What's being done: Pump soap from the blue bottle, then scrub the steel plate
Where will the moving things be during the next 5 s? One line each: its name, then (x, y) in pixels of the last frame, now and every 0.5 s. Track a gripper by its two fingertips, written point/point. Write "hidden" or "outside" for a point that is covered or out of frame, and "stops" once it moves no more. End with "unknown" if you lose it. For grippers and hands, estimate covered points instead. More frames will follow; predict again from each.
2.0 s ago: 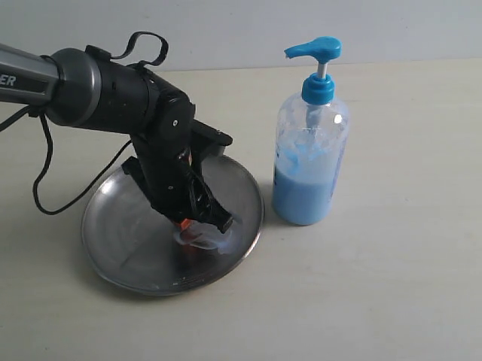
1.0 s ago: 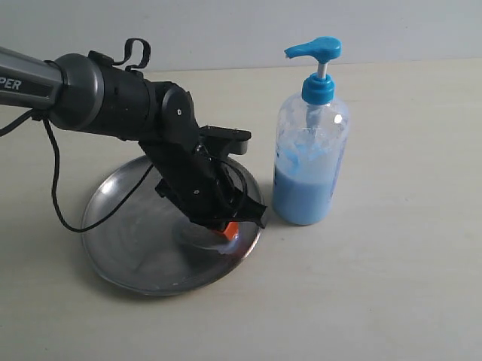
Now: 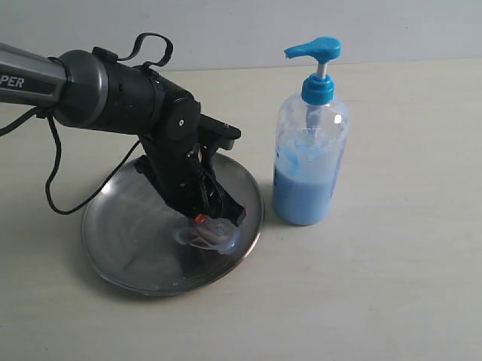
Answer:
robot's left gripper: (201, 226)/(202, 226) (204, 233)/(205, 233) (238, 236)/(238, 236) (229, 245)/(230, 245) (172, 221)/(173, 222) (220, 231)/(220, 231) (245, 239)/(245, 239) (229, 254)/(229, 254) (200, 246)/(201, 246) (217, 213)/(217, 213) (228, 249)/(229, 250)

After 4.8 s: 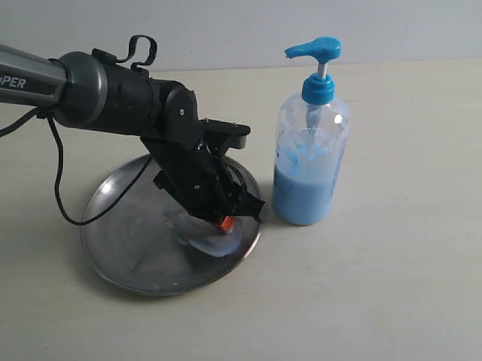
robot's left gripper: (234, 234)/(234, 235) (205, 249)/(206, 249) (202, 167)/(203, 167) (156, 135)/(157, 136) (72, 127)/(73, 127) outside outside outside outside outside outside
robot's right gripper: outside outside (480, 139)/(480, 138) (432, 175)/(432, 175) (422, 192)/(422, 191) (386, 252)/(387, 251) (424, 176)/(425, 176) (425, 173)/(430, 170) stops

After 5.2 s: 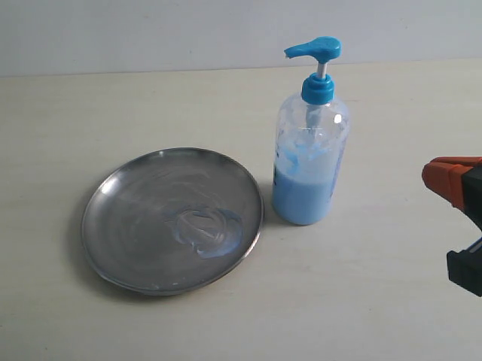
robot's right gripper: (424, 174)/(429, 170) (424, 174)/(429, 170) (424, 174)/(429, 170) (424, 174)/(429, 170) (422, 175)/(427, 172) (439, 183)/(444, 178) outside outside outside stops

